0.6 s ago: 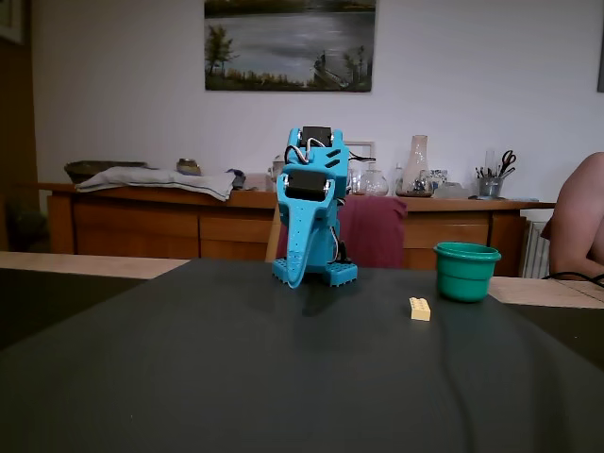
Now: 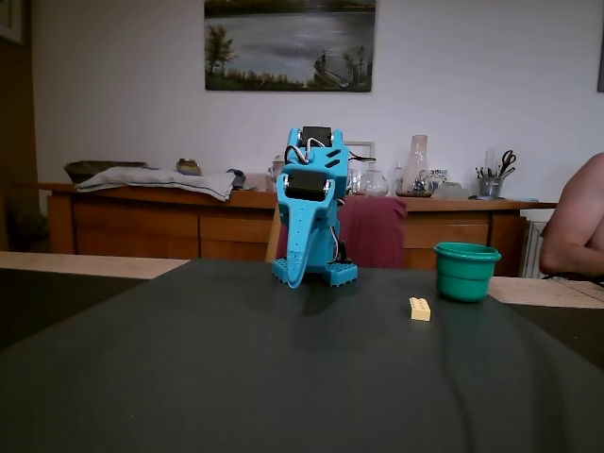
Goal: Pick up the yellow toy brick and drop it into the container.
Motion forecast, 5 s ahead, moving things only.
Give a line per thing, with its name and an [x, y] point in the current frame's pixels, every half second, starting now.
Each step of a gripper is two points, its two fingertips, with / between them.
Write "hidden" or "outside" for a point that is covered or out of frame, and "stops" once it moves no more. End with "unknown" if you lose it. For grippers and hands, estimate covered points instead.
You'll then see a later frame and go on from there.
yellow toy brick: [420, 309] [420, 309] [420, 309] [420, 309] [420, 309] [420, 309] [420, 309] [420, 309] [420, 309] [415, 308] [402, 297]
gripper: [294, 283]/[294, 283] [294, 283]/[294, 283] [294, 283]/[294, 283] [360, 241]/[360, 241] [407, 241]/[407, 241] [412, 288]/[412, 288] [412, 292]/[442, 293] [411, 293]/[451, 294] [396, 302]/[437, 304] [387, 312]/[426, 315] [388, 310]/[396, 311]

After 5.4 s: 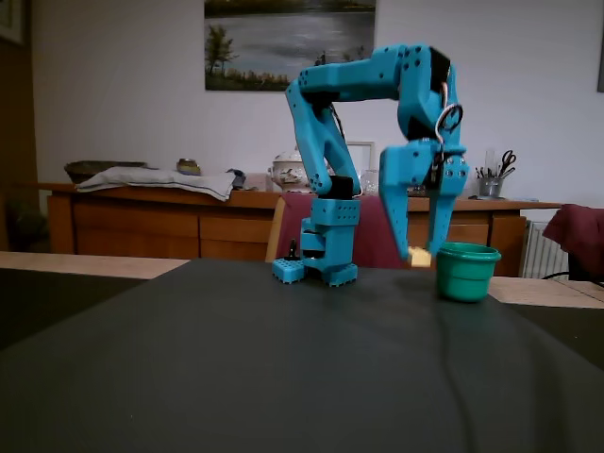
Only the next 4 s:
yellow toy brick: [419, 257] [447, 235] [476, 212] hidden hidden hidden hidden hidden hidden
gripper: [411, 262]/[420, 262] [447, 218]/[454, 218] [465, 217]/[471, 215] [470, 216]/[479, 214] [473, 215]/[473, 215] [382, 77]/[382, 77] [308, 176]/[308, 176] [303, 281]/[303, 281] [304, 282]/[304, 282]

